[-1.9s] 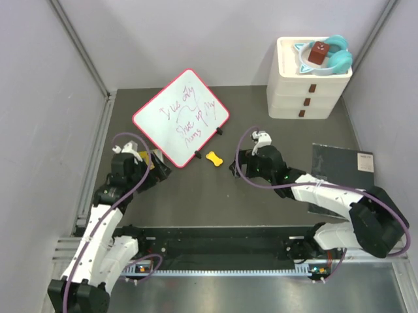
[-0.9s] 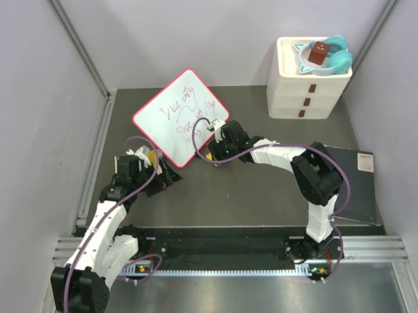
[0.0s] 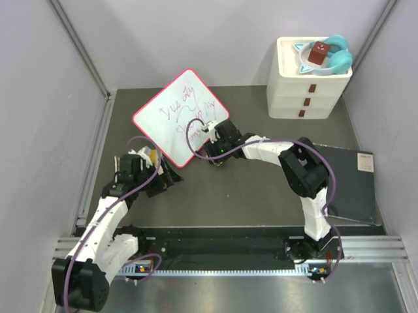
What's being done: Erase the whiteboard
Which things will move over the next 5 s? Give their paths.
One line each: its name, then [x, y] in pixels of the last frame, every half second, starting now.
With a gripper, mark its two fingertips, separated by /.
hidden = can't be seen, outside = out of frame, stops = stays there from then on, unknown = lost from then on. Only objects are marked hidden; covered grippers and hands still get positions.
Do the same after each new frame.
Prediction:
yellow bone-shaped eraser: [214, 158] [215, 158] [219, 157] [213, 148] [212, 140] [210, 137] [208, 135] [205, 134] [203, 135] [192, 135] [186, 137]
robot's left gripper: [166, 188]/[182, 179] [165, 188]/[181, 179] [159, 181]/[172, 171] [160, 165]/[173, 156] [170, 153]/[179, 149] [174, 157]/[178, 156] [179, 160]/[179, 160] [180, 163]/[180, 163] stops
robot's right gripper: [211, 161]/[219, 154] [212, 157]/[217, 154] [218, 155]/[223, 152] [210, 146]/[214, 144] [212, 136]/[216, 135] [209, 133]/[213, 131] [207, 134]/[211, 132] [203, 130]/[207, 129] [201, 133]/[206, 132] [184, 134]/[189, 132] [184, 136]/[188, 135]

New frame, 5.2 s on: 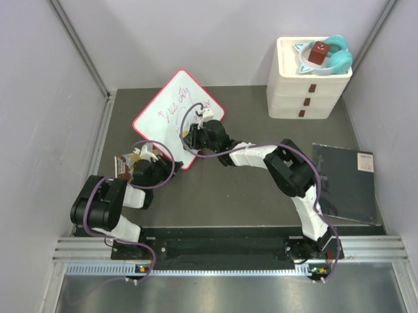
yellow bone-shaped eraser: [187, 140] [191, 138] [206, 133] [183, 139] [202, 131] [191, 137] [188, 137] [195, 134] [186, 141] [185, 144] [182, 142]
robot's right gripper: [184, 139]/[189, 138] [194, 134]/[198, 134] [205, 130]/[210, 131] [180, 138]/[185, 137] [196, 129]/[200, 129] [191, 135]/[195, 135] [185, 135]/[190, 136] [195, 132]/[199, 133] [182, 140]/[186, 141] [184, 144]/[188, 144] [180, 141]/[185, 141]

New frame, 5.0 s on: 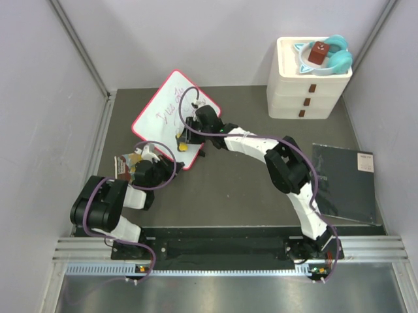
yellow bone-shaped eraser: [182, 142] [188, 127] [200, 118] [196, 125] [189, 140] [187, 151] [205, 136] [200, 127] [198, 114] [206, 115] [189, 118]
robot's right gripper: [180, 140]/[184, 140] [182, 123]/[186, 124] [204, 114]/[208, 115] [183, 124]/[187, 124] [181, 153]/[185, 153] [184, 148]/[188, 148] [206, 134]/[210, 135] [195, 124]/[199, 125] [205, 108]/[208, 110] [204, 113]/[207, 114] [189, 117]/[193, 117]

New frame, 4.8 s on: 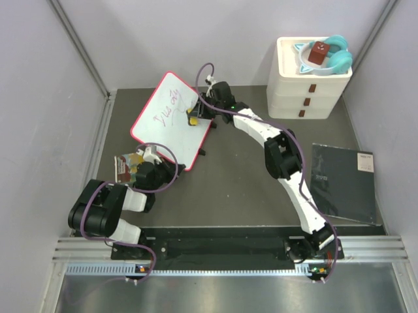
yellow bone-shaped eraser: [193, 117] [179, 124] [164, 132] [164, 126] [178, 115] [183, 112] [165, 119] [160, 120] [167, 111] [166, 109] [151, 118]
robot's right gripper: [189, 116]/[193, 116] [187, 118]/[191, 118] [161, 130]/[164, 129] [162, 127]/[165, 126] [175, 111]/[179, 111] [181, 110]/[185, 110] [162, 118]/[166, 117] [157, 119]/[160, 119] [164, 107]/[168, 107] [166, 107]/[170, 107] [148, 117]/[152, 117]

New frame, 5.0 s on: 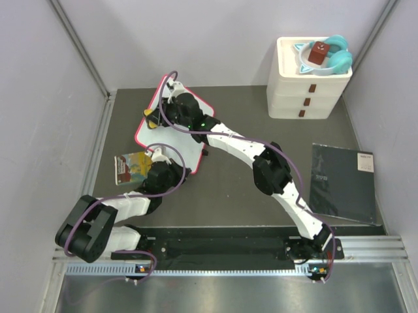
yellow bone-shaped eraser: [150, 119] [161, 112] [180, 105] [181, 116] [168, 129] [189, 111] [198, 106] [191, 112] [177, 121] [203, 108] [205, 106]
robot's right gripper: [148, 117]/[152, 116] [159, 110]/[164, 110] [179, 104]/[183, 104] [179, 115]/[183, 115] [166, 130]/[170, 129] [180, 108]/[184, 108] [198, 105]/[201, 107] [188, 111]/[191, 112] [173, 121]/[177, 121] [200, 106]/[203, 108] [205, 105]/[208, 107]

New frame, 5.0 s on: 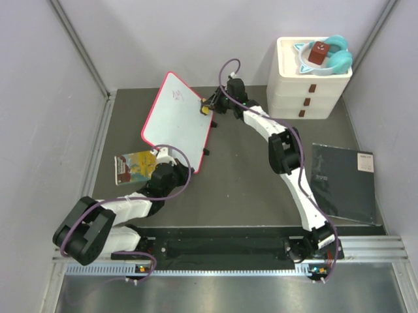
yellow bone-shaped eraser: [205, 106] [197, 100] [201, 96] [202, 104] [203, 123] [205, 118] [205, 126] [200, 123] [202, 117] [194, 115] [176, 110]
robot's right gripper: [203, 105]/[206, 107] [196, 97]/[199, 99] [201, 93]/[204, 95] [203, 103]/[206, 106] [200, 122]/[203, 124] [202, 114]/[206, 116] [203, 126]/[207, 127] [196, 125]/[200, 126] [201, 115]/[204, 117] [198, 117]/[201, 118] [161, 103]/[165, 104]

